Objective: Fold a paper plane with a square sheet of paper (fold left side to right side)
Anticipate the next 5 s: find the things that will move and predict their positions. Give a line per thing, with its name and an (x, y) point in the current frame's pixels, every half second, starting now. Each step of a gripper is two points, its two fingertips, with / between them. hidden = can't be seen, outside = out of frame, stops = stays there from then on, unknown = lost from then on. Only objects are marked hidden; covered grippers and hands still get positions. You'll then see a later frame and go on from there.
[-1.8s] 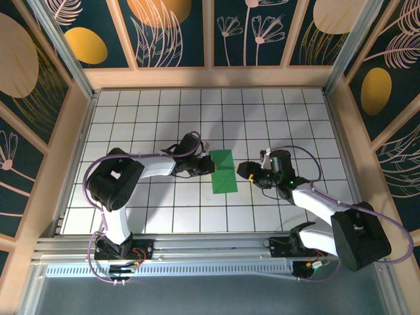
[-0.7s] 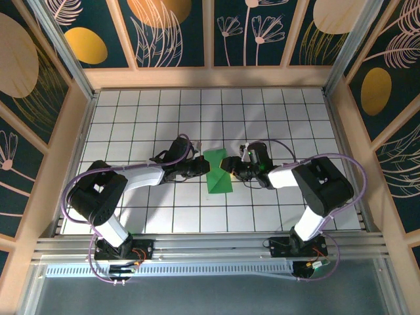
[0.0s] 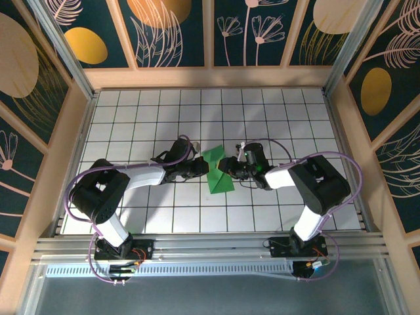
green paper: (218, 171) (220, 164) (222, 137) (213, 133) (213, 137) (211, 138) (208, 147) (201, 160) (203, 169) (213, 172) (218, 173)
robot's left gripper: (208, 169)/(208, 169) (193, 157)/(205, 153) (192, 153)/(202, 146) (206, 151)/(210, 146) (209, 150)/(210, 148) (208, 149)/(208, 149) (208, 155)/(208, 155) (197, 166)/(197, 166) (204, 178)/(204, 178) (216, 180)/(221, 181) (220, 177)/(233, 176)
robot's right gripper: (218, 166)/(221, 168) (221, 160)/(221, 160) (228, 135)/(228, 135) (220, 137)/(220, 137) (218, 138)/(218, 138) (222, 139)/(225, 140) (255, 146)/(269, 151) (277, 152)/(295, 161) (275, 156)/(294, 165) (271, 157)/(289, 165) (260, 160)/(277, 168)

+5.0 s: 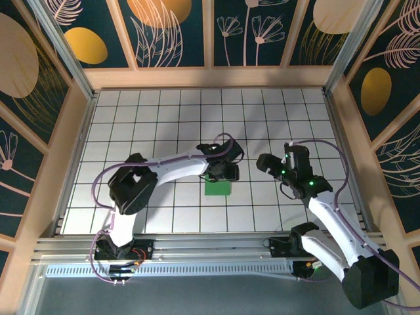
robot's left gripper: (220, 177)/(233, 176) (206, 159)/(219, 154) (188, 162)/(202, 156) (188, 164)/(201, 158) (193, 171)/(202, 166) (201, 178)/(208, 175) (203, 178)/(209, 176) (203, 178)/(209, 176) (205, 178)/(211, 176) (206, 178)/(213, 176) (209, 175)/(209, 175)
robot's right gripper: (261, 160)/(278, 168) (245, 168)/(251, 172) (231, 175)/(231, 176) (228, 169)/(228, 170) (229, 173)/(229, 173) stops

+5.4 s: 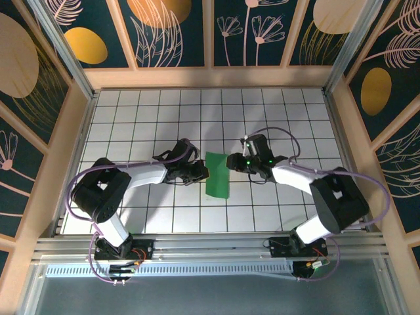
robot's left gripper: (208, 176)/(208, 176) (207, 179)/(207, 179) (207, 179)/(207, 179) (208, 179)/(208, 179) (208, 179)/(208, 179) (206, 181)/(208, 179) (191, 169)/(197, 165) (206, 164)/(208, 163) (212, 173)/(213, 173) stops
robot's right gripper: (228, 163)/(234, 164) (218, 184)/(232, 179) (214, 210)/(225, 200) (209, 201)/(217, 193) (210, 196)/(212, 193) (210, 195)/(210, 195) (210, 196)/(210, 196) (212, 197)/(212, 197) (212, 198)/(212, 198) (213, 195)/(214, 195) (219, 192)/(219, 192)

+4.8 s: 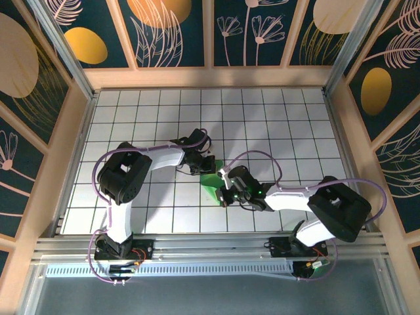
robot's left gripper: (213, 173)/(213, 173) (213, 173)/(213, 173) (214, 173)/(214, 173) (214, 173)/(214, 173) (214, 173)/(214, 173) (214, 173)/(214, 173) (214, 173)/(214, 173) (214, 173)/(214, 173) (214, 173)/(214, 173) (211, 167)/(212, 166) (203, 172)/(203, 172)
robot's right gripper: (217, 193)/(217, 193) (222, 191)/(222, 191) (223, 189)/(223, 189) stops

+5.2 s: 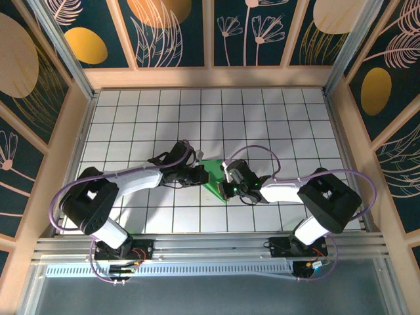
robot's right gripper: (221, 187)/(221, 187) (221, 187)/(221, 187) (221, 187)/(221, 187) (220, 187)/(220, 187) (220, 187)/(220, 187) (220, 187)/(222, 186) (223, 179)/(225, 179) (217, 193)/(217, 193) (217, 196)/(217, 196) stops

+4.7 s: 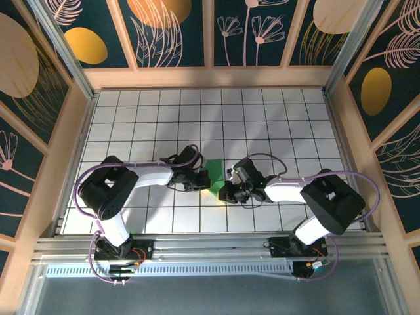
robot's right gripper: (218, 198)/(218, 198) (220, 200)/(220, 200) (221, 201)/(221, 201) (227, 206)/(227, 206) (219, 196)/(219, 196) stops

